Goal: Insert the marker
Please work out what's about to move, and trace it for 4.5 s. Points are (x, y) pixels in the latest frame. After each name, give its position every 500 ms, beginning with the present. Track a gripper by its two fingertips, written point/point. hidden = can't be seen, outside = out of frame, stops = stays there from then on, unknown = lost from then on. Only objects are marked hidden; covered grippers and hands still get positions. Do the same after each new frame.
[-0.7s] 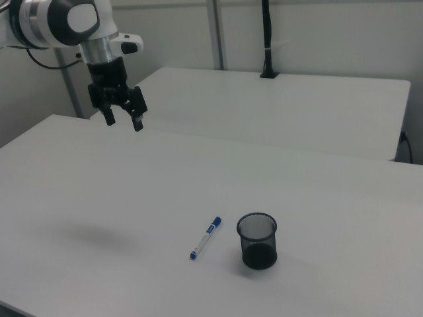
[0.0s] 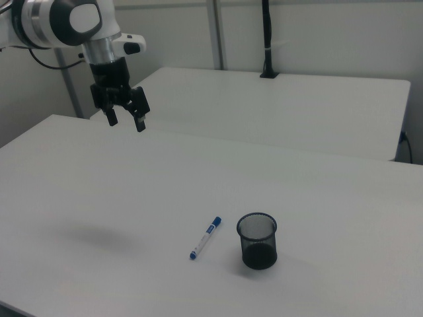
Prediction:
blue and white marker: (206, 238) (206, 238) (206, 238) (206, 238) (204, 237) (202, 234) (216, 226) (241, 213) (262, 205) (261, 224)
gripper: (142, 130)/(117, 125) (176, 145)/(148, 140) (214, 187)/(185, 179) (226, 216)/(201, 210) (219, 227)/(210, 225) (215, 229)/(211, 228) (221, 201)/(217, 199) (270, 180)/(265, 178) (281, 188)/(276, 186) (278, 198)/(266, 193)

